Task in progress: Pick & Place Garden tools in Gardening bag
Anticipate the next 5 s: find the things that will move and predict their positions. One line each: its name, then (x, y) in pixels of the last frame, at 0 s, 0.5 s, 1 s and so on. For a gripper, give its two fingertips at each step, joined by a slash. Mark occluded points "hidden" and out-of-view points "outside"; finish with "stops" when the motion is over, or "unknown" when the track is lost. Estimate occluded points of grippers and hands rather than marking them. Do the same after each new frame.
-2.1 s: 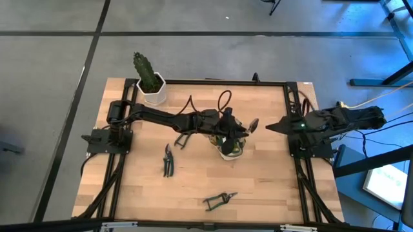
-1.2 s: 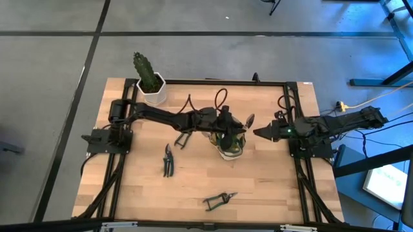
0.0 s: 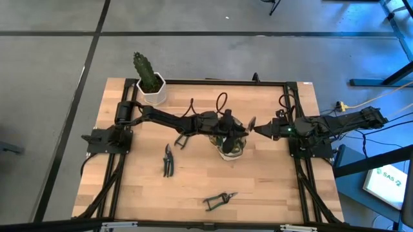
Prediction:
wide metal trowel: (247, 131) (247, 133) (248, 128) (250, 121) (249, 122) (249, 124) (249, 130) (248, 130) (245, 132) stops
robot's left gripper: (248, 132)/(248, 134) (247, 133)/(247, 136) (250, 132)/(250, 134) (252, 121)/(252, 124) (251, 123)/(251, 125) (249, 125)/(250, 127) (250, 131)/(250, 133) (249, 132)/(250, 134) (247, 133)/(248, 137) (246, 132)/(247, 134) (245, 132)/(246, 134)

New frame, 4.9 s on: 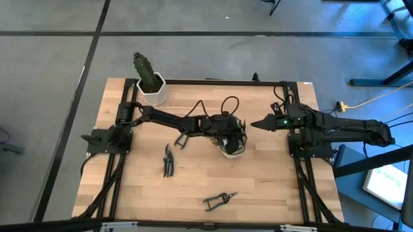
robot's left gripper: (245, 132)/(245, 134) (245, 131)/(246, 134) (245, 129)/(246, 131) (244, 127)/(245, 129) (245, 124)/(246, 126) (242, 126)/(243, 128) (244, 124)/(245, 127) (241, 127)/(242, 129) stops
robot's right gripper: (251, 124)/(252, 125) (251, 125)/(252, 125) (251, 125)/(252, 126) (251, 126)/(253, 126) (251, 127)/(253, 127) (251, 126)/(252, 126) (252, 116)/(252, 117) (247, 113)/(247, 113) (247, 119)/(247, 120) (243, 118)/(243, 118) (242, 118)/(242, 118)

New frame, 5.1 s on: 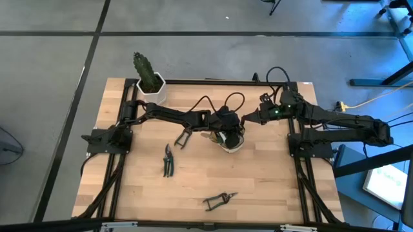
robot's right gripper: (242, 118)/(242, 118) (240, 121)/(240, 121) (241, 113)/(241, 113) (242, 110)/(242, 110) (240, 116)/(240, 116) (241, 114)/(241, 114) (243, 115)/(243, 115) (243, 115)/(243, 115) (243, 115)/(243, 115) (243, 115)/(243, 115) (247, 109)/(247, 109)

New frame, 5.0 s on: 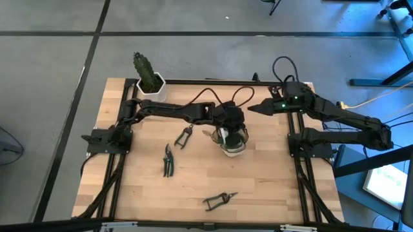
canvas gardening bag: (230, 137) (226, 138) (222, 138) (224, 139) (223, 139) stops
green spray bottle: (228, 137) (224, 137) (219, 137) (222, 138) stops
narrow metal trowel: (212, 137) (208, 139) (204, 139) (207, 137) stops
robot's left gripper: (245, 127)/(245, 127) (239, 130)/(239, 130) (239, 128)/(239, 129) (240, 134)/(240, 134) (239, 135)/(239, 135) (239, 134)/(239, 136) (240, 134)/(239, 139) (240, 134)/(239, 139) (240, 134)/(240, 139) (240, 134)/(240, 139) (237, 131)/(237, 137)
robot's right gripper: (247, 109)/(247, 109) (254, 118)/(254, 118) (255, 118)/(255, 118) (255, 118)/(255, 118) (255, 119)/(255, 119) (253, 124)/(254, 124) (245, 131)/(247, 128) (241, 134)/(242, 128) (236, 135)/(237, 130) (237, 133)/(237, 133) (238, 133)/(238, 133)

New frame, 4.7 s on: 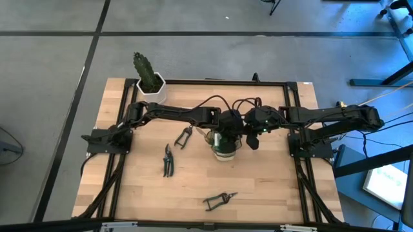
canvas gardening bag: (223, 142) (225, 142) (225, 142) (225, 142) (227, 144) (230, 148) (230, 152) (230, 155) (228, 152) (225, 146) (225, 145)
green spray bottle: (222, 140) (223, 140) (223, 140) (223, 140) (225, 142) (227, 146) (226, 149) (226, 151) (225, 148) (223, 143) (223, 142)
narrow metal trowel: (206, 136) (207, 137) (206, 138) (206, 138) (209, 139) (214, 139) (216, 142) (218, 143) (217, 139) (214, 132) (213, 131)
robot's left gripper: (239, 134)/(239, 140) (233, 125)/(233, 131) (226, 106)/(229, 111) (224, 100)/(227, 106) (224, 101)/(227, 107) (225, 107)/(228, 113) (224, 108)/(227, 114) (223, 110)/(225, 117) stops
robot's right gripper: (238, 133)/(238, 133) (238, 135)/(238, 135) (239, 134)/(239, 134) (245, 133)/(245, 133) (243, 136)/(243, 136) (240, 153)/(240, 153) (243, 156)/(243, 156) (237, 157)/(237, 157) (233, 157)/(233, 157) (230, 152)/(230, 152) (229, 152)/(229, 151)

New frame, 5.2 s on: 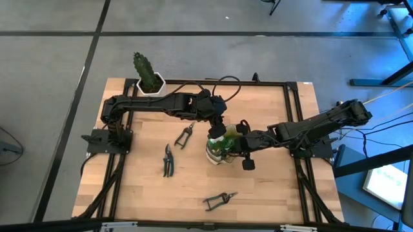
robot's left gripper: (221, 111)/(223, 117) (221, 111)/(223, 117) (221, 114)/(223, 119) (209, 125)/(209, 127) (218, 115)/(219, 117) (197, 125)/(198, 126) (188, 136)/(189, 136) (179, 132)/(180, 132) (193, 128)/(193, 128) (189, 128)/(189, 128) (187, 138)/(189, 139)
robot's right gripper: (228, 152)/(228, 150) (226, 149)/(226, 141) (231, 142)/(232, 132) (241, 143)/(242, 134) (245, 141)/(243, 135) (258, 132)/(255, 125) (266, 134)/(263, 126) (261, 143)/(256, 137) (269, 143)/(262, 137) stops

